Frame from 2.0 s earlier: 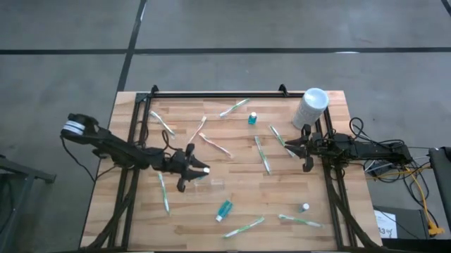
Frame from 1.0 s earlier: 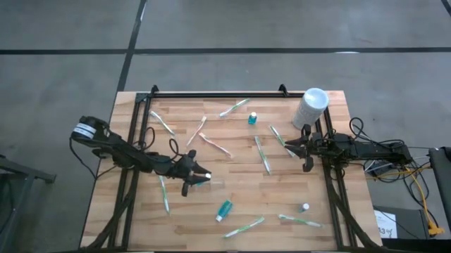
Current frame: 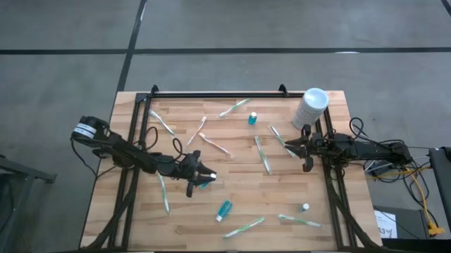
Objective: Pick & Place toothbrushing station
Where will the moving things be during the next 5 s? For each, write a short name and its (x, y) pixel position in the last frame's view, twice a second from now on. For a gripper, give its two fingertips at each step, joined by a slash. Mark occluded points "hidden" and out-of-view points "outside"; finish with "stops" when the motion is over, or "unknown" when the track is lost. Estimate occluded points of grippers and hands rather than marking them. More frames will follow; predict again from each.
robot's left gripper: (216, 174)/(215, 179) (219, 175)/(218, 180) (219, 174)/(219, 180) (216, 169)/(216, 176) (208, 157)/(212, 164) (202, 185)/(207, 193) (201, 203)/(207, 210) (211, 211)/(217, 217) (212, 214)/(219, 219) (214, 215)/(220, 221) (215, 216)/(221, 222)

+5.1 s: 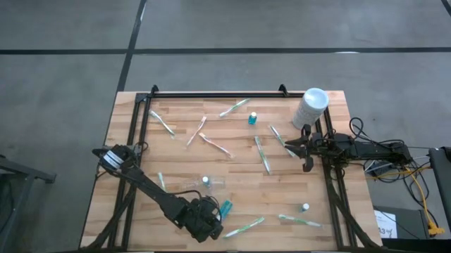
robot's right gripper: (284, 146)/(284, 143) (285, 146)/(284, 143) (285, 146)/(284, 143) (285, 146)/(284, 143) (284, 146)/(284, 143) (285, 146)/(284, 143) (285, 148)/(285, 145) (283, 157)/(282, 155) (263, 180)/(262, 177) (246, 195)/(245, 193) (241, 203)/(240, 201)

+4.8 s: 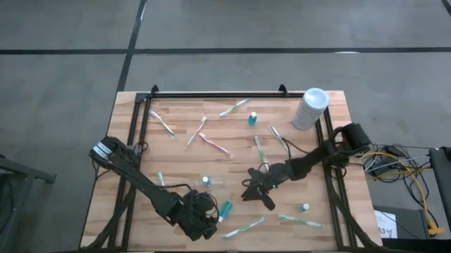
robot's right gripper: (242, 201)/(241, 199) (234, 207)/(233, 204) (230, 205)/(230, 203) (230, 204)/(230, 201) (226, 205)/(226, 202) (220, 208)/(219, 206) (219, 208)/(218, 205) (230, 202)/(229, 199) (266, 180)/(265, 177) (279, 175)/(277, 172) (277, 177)/(275, 173)

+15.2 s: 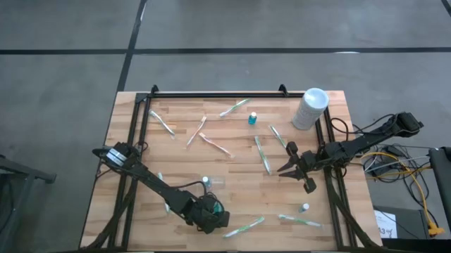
robot's left gripper: (217, 223)/(223, 224) (216, 225)/(223, 225) (214, 225)/(221, 225) (225, 216)/(231, 218) (223, 223)/(228, 225) (220, 224)/(225, 226) (209, 222)/(215, 224) (209, 219)/(213, 225) (210, 212)/(210, 221) stops

